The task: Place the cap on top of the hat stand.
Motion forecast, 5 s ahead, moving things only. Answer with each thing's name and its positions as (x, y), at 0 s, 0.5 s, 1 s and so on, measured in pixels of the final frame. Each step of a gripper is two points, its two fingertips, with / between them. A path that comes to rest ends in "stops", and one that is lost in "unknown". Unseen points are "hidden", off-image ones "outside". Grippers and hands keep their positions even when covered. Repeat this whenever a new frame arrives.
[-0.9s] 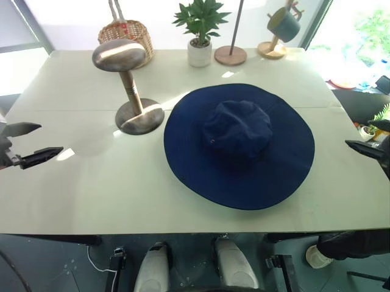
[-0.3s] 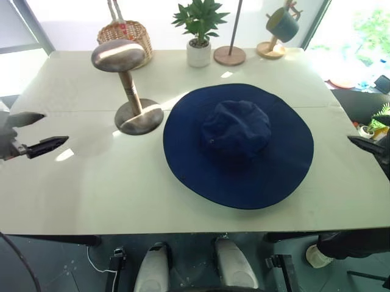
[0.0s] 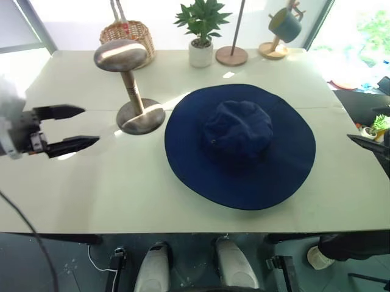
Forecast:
navy blue wide-brimmed hat: (239, 144) (239, 144) (239, 144) (235, 141) (233, 138) (233, 113) (214, 44) (161, 28) (109, 37) (109, 83) (105, 87)
left gripper: (85, 110)/(100, 138) (151, 123)/(151, 155) (160, 127)/(157, 158) (160, 124)/(158, 155) (158, 119)/(158, 150) (140, 107)/(147, 137) (102, 96)/(119, 123) (71, 104)/(95, 126) (30, 115)/(56, 132) (0, 126)/(15, 142) (0, 126)/(17, 141)
right gripper: (372, 109)/(347, 135) (313, 161)/(296, 193) (285, 176)/(274, 201) (268, 170)/(263, 192) (257, 171)/(257, 180) (262, 141)/(263, 145) (248, 61)/(249, 65) (191, 26)/(192, 30) (139, 61)/(140, 65) (145, 76)/(146, 79) (154, 98)/(154, 101)

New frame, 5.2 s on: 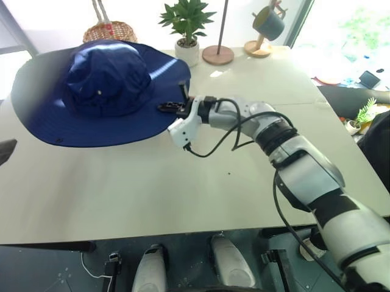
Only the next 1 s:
left gripper: (0, 126)/(17, 141) (3, 126)/(28, 140) (12, 127)/(40, 140)
right gripper: (157, 106)/(158, 109) (165, 98)/(169, 114) (193, 96)/(196, 117)

